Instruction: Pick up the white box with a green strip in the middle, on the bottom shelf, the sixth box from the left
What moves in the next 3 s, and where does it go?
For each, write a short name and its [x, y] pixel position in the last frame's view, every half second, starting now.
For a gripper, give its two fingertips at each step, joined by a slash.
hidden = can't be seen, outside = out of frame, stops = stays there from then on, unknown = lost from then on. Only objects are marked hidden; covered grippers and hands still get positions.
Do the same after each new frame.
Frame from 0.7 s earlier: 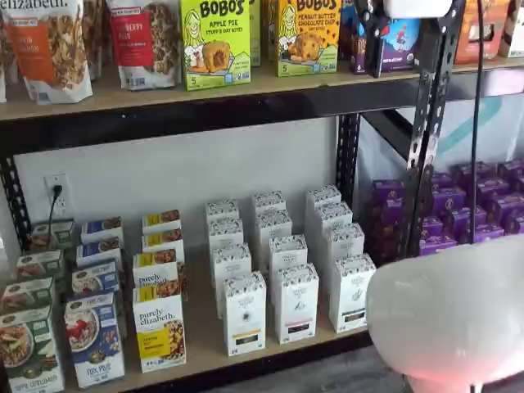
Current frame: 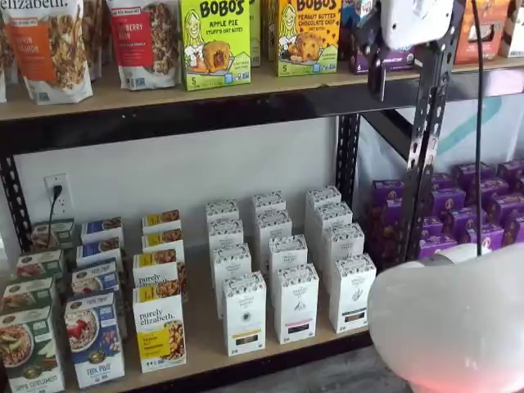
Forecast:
gripper: [377, 93]/[427, 81] [373, 135]/[418, 122] [361, 184]/[400, 172] [353, 236]/[389, 224] [344, 267]/[377, 256] [346, 281]/[377, 270] [346, 283]/[375, 274]

